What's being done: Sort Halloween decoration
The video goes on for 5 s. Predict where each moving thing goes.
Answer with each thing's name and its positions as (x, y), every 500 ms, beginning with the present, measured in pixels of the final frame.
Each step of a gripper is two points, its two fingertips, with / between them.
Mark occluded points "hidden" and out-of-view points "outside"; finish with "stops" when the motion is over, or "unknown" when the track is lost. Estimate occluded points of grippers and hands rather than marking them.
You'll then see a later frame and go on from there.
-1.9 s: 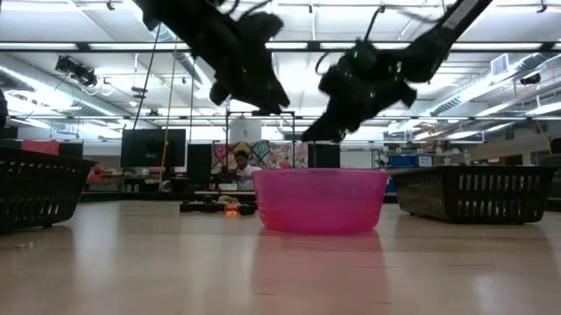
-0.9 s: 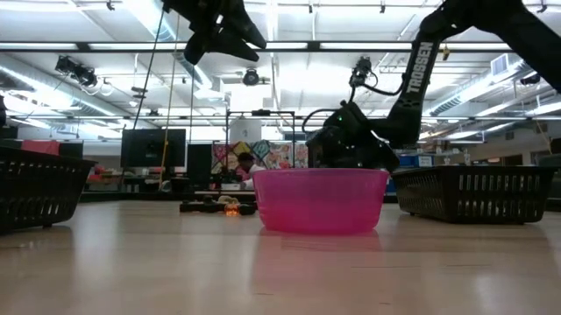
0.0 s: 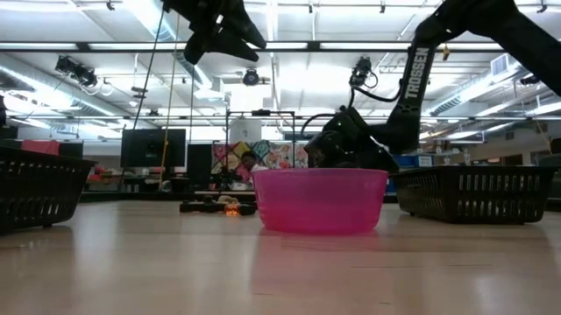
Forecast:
small black decoration: (208, 200) (208, 200) (208, 200) (208, 200) (208, 200) (208, 200) (208, 200) (208, 200) (209, 200) (224, 191) (196, 143)
robot's left gripper: (258, 54)/(264, 46) (254, 61)/(260, 53) (253, 59)/(260, 49) (236, 78)/(243, 69) (214, 117)/(213, 111) (190, 174)/(188, 173) (208, 176)/(203, 177) (212, 191)/(204, 194) (206, 200)/(205, 200) (217, 187)/(217, 187) (192, 139)/(192, 139)
robot's right gripper: (289, 207)/(286, 207) (279, 159)/(276, 161) (292, 99)/(280, 107) (304, 144)/(286, 152) (274, 82)/(271, 95) (288, 65)/(292, 76) (286, 70)/(291, 81) (286, 69)/(290, 80) (286, 69)/(290, 80) (286, 69)/(290, 80) (302, 55)/(306, 63)

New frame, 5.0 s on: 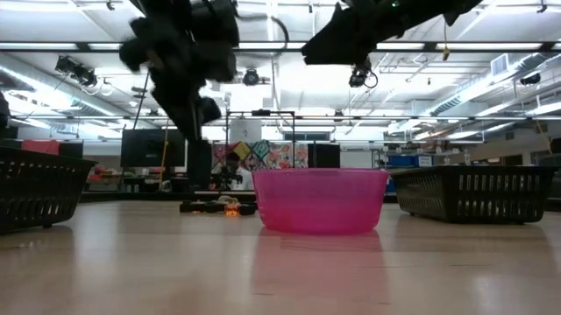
black slotted basket: (18, 188) (18, 188) (18, 188) (49, 190) (81, 192) (77, 191) (72, 191) stops
small black decoration: (186, 204) (186, 204) (186, 204) (186, 204) (186, 204) (186, 204) (186, 204) (186, 204) (186, 204) (183, 195) (158, 154)
robot's left gripper: (192, 139)/(192, 139) (74, 66)/(73, 64) outside outside (46, 203)/(45, 203) (33, 196)/(20, 192) (93, 144)/(79, 135) (184, 165)/(182, 162) (191, 205)/(187, 206) (188, 210)/(188, 210) (189, 169)/(189, 169)

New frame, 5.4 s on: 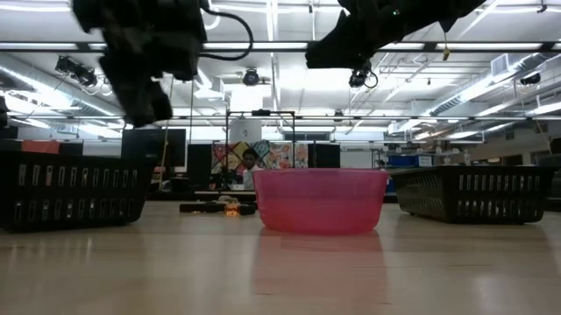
oblong black decoration: (192, 208) (192, 208) (192, 208) (192, 208) (195, 208) (198, 190) hidden hidden hidden hidden hidden
robot's left gripper: (132, 116)/(132, 116) (92, 126)/(77, 110) (171, 175)/(168, 169) (187, 200)/(186, 201) (190, 213)/(189, 215) (194, 202)/(194, 202) (160, 144)/(160, 144) (61, 184)/(55, 182) (96, 150)/(75, 137) (191, 183)/(188, 177) (202, 197)/(207, 194)

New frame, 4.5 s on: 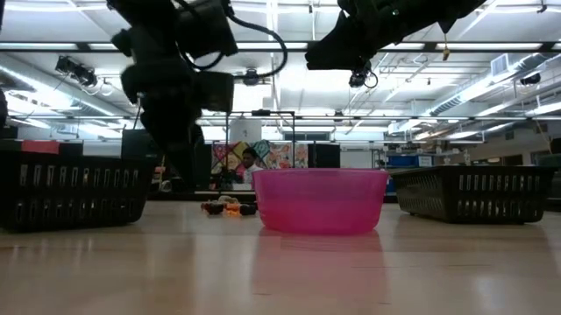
rounded black decoration: (214, 209) (214, 209) (213, 209) (208, 203) (195, 179) (181, 154) hidden hidden hidden hidden hidden
robot's left gripper: (191, 183)/(188, 177) (202, 197)/(207, 194) (206, 210)/(222, 206) (209, 210)/(215, 209) (210, 203)/(210, 203) (188, 151)/(188, 151) (83, 161)/(83, 161) (72, 154)/(55, 138) (189, 165)/(193, 160) (210, 193)/(220, 189) (225, 187)/(232, 184)

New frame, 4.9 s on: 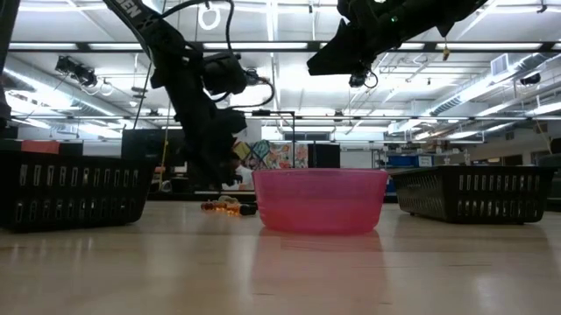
small off-white decoration: (227, 200) (226, 200) (226, 200) (263, 184) (327, 156) (395, 129) hidden hidden hidden hidden hidden
robot's left gripper: (221, 188)/(231, 185) (226, 200)/(228, 201) (225, 206)/(226, 207) (232, 198)/(233, 197) (292, 150)/(293, 148) (395, 124)/(399, 120) (426, 146)/(431, 143) (408, 156)/(423, 145) (344, 141)/(347, 139) (282, 140)/(281, 139) (239, 176)/(237, 174)
robot's right gripper: (308, 67)/(310, 73) (308, 65)/(310, 73) (308, 66)/(310, 73) (310, 65)/(313, 72) (356, 79)/(360, 86) (395, 110)/(403, 115) (400, 109)/(408, 113) (395, 107)/(403, 110) (394, 106)/(399, 110) (392, 104)/(397, 108) (382, 100)/(388, 105)

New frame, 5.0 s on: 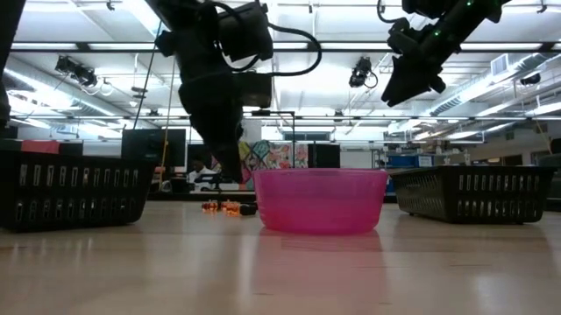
translucent orange mini pumpkin: (233, 210) (233, 210) (233, 210) hidden hidden (299, 151) hidden hidden hidden hidden hidden
robot's left gripper: (239, 176)/(237, 174) (243, 194)/(240, 194) (236, 209)/(230, 212) (240, 212)/(239, 213) (259, 188)/(259, 188) (307, 117)/(306, 114) (312, 188)/(313, 183) (307, 146)/(308, 142) (291, 176)/(291, 173) (284, 214)/(282, 216) (280, 217)/(279, 217)
robot's right gripper: (382, 100)/(388, 105) (378, 107)/(383, 112) (377, 106)/(382, 111) (378, 107)/(383, 112) (378, 106)/(383, 111) (375, 104)/(380, 109) stops

